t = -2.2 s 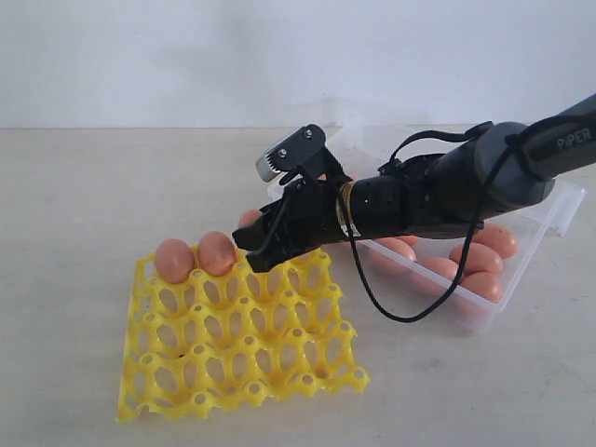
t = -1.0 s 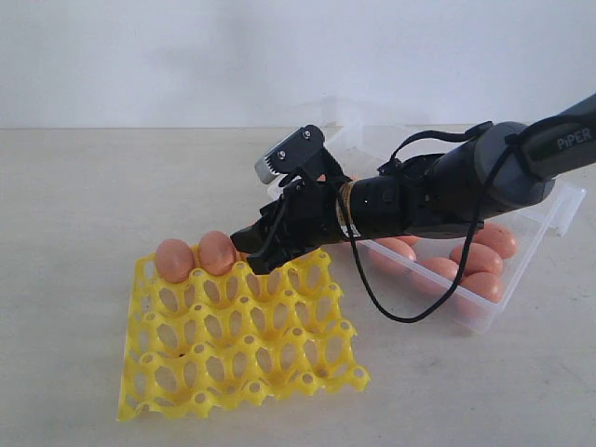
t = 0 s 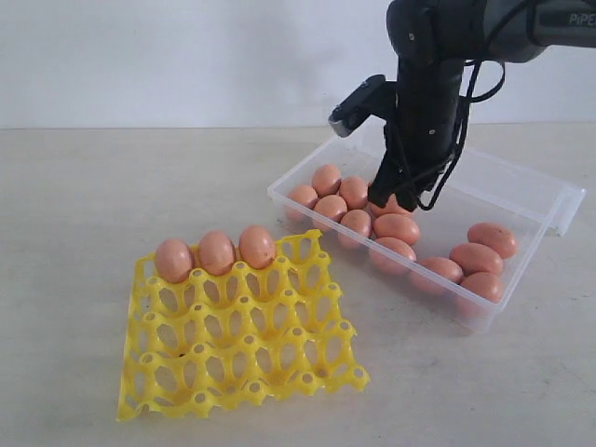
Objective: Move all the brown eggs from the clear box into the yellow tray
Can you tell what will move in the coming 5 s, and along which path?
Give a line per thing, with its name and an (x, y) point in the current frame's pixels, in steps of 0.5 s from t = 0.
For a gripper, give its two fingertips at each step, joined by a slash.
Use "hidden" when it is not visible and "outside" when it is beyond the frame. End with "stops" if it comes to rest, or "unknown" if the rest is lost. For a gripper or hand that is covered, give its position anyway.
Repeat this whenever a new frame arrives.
brown egg: (392, 206) (396, 206) hidden hidden hidden hidden (382, 220) (374, 218) hidden (311, 200) (299, 211)
brown egg: (388, 186) hidden hidden hidden hidden (383, 186) (377, 193) (377, 193) hidden hidden hidden
brown egg: (396, 229) (399, 229) (421, 239) (413, 235) (415, 236) (417, 237) (419, 242) (416, 241) (396, 230) hidden hidden
yellow egg tray: (239, 326) (239, 326) (239, 326) (239, 326) (239, 326) (239, 326) (227, 332) stops
robot's right gripper: (409, 205)/(425, 187) (378, 229)/(389, 211) (382, 248)/(392, 230) (375, 231)/(386, 213) (385, 226)/(409, 194) (398, 235)/(423, 202) (397, 260)/(419, 227) (394, 254)/(413, 234) (363, 195)/(394, 188) (292, 208)/(318, 189) (248, 193)/(270, 180)

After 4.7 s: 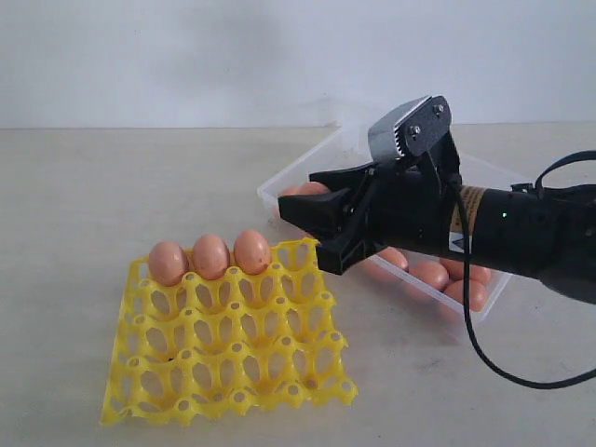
brown egg: (311, 200) (292, 218) (292, 229) (293, 232) (293, 243) (292, 249) stops
brown egg: hidden hidden hidden hidden hidden hidden (402, 215) (402, 215) (402, 212) (405, 199) (414, 204)
robot's right gripper: (284, 206)/(309, 186) (258, 219)/(280, 204) (265, 229)/(287, 214) (267, 232)/(288, 216) (267, 233)/(288, 217) (261, 236)/(292, 213) (344, 144)/(345, 144) (431, 160)/(432, 159) (408, 216)/(423, 192) (384, 191)/(399, 167) (385, 190)/(410, 171)

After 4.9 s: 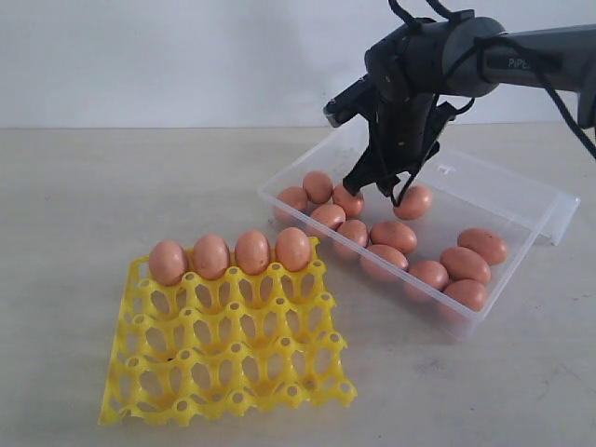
brown egg: (413, 202) (420, 214) (427, 226) (432, 236) (432, 237) (432, 238) (432, 240) (433, 244) (424, 235) hidden hidden
brown egg: (393, 237) (393, 237) (393, 237) (393, 237) (393, 237) (388, 236) (380, 232) (378, 232) (372, 226) (375, 225) (383, 228)
robot's right gripper: (385, 190)/(409, 171) (414, 192)/(439, 170) (410, 214)/(417, 188) (407, 211)/(423, 187) (420, 231)/(439, 210) (412, 232)/(431, 211) (406, 235)/(425, 214) (410, 259)/(428, 239) (404, 256)/(427, 241) (391, 165)/(424, 160) (226, 140)/(264, 123)

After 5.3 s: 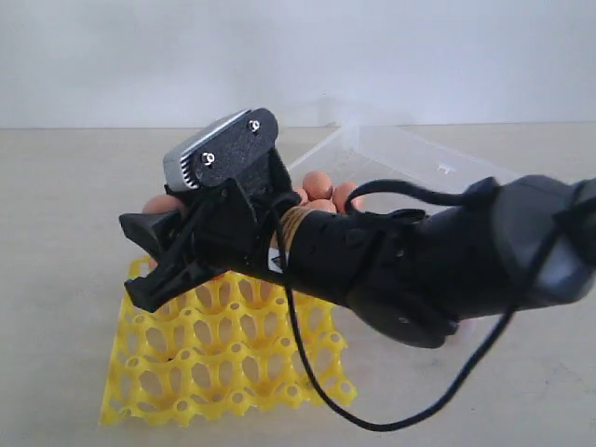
brown egg: (165, 217) (138, 277) (151, 287) (155, 293) (151, 289) hidden hidden hidden (163, 298) stops
robot's right gripper: (131, 217)/(168, 190) (99, 280)/(133, 260) (120, 294)/(152, 271) (128, 302)/(157, 276) (120, 297)/(150, 271) (114, 301)/(154, 266) (276, 180)/(276, 180) (525, 223)/(525, 223) (445, 184)/(476, 163) (444, 227)/(478, 203) (443, 231)/(479, 205)

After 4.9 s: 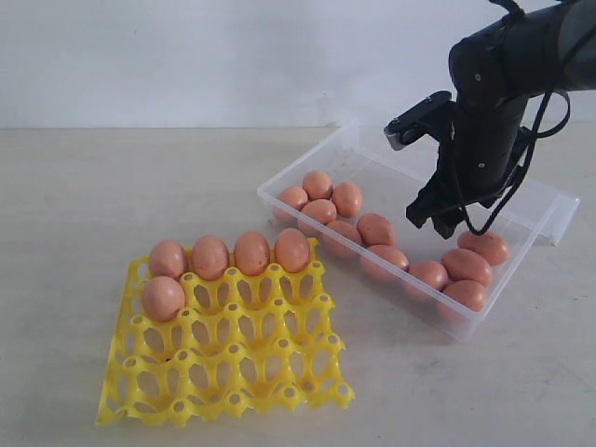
brown egg: (482, 246) (485, 247) (484, 247) (481, 246) (462, 188) (417, 59) (266, 179) hidden hidden (102, 220) (175, 266)
robot's right gripper: (443, 229)/(480, 202) (458, 243)/(496, 219) (451, 239)/(491, 219) (456, 255)/(487, 243) (435, 193)/(469, 185) (404, 62)/(449, 54) (210, 213)/(251, 184) (202, 162)/(226, 115) (170, 43)/(216, 34) (52, 264)/(84, 232) (159, 279)/(176, 255)

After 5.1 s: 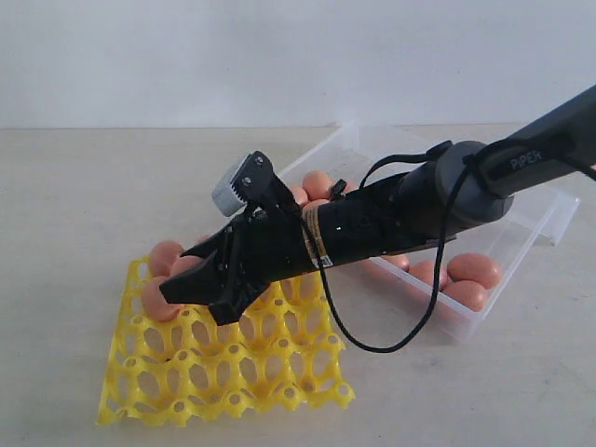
brown egg: (190, 276) (198, 282) (206, 289) stops
brown egg: hidden hidden (375, 231) (375, 231) (375, 231) (372, 232) (372, 230) (325, 240) (261, 252) (222, 265) (231, 275)
robot's right gripper: (166, 289)/(183, 263) (169, 288)/(188, 259) (156, 285)/(180, 251) (430, 164)/(438, 160) (359, 206)/(390, 193) (353, 239)/(382, 226) (352, 242)/(377, 230) (359, 163)/(393, 163) (186, 278)/(217, 259) (201, 289)/(231, 269) (213, 291)/(242, 269)

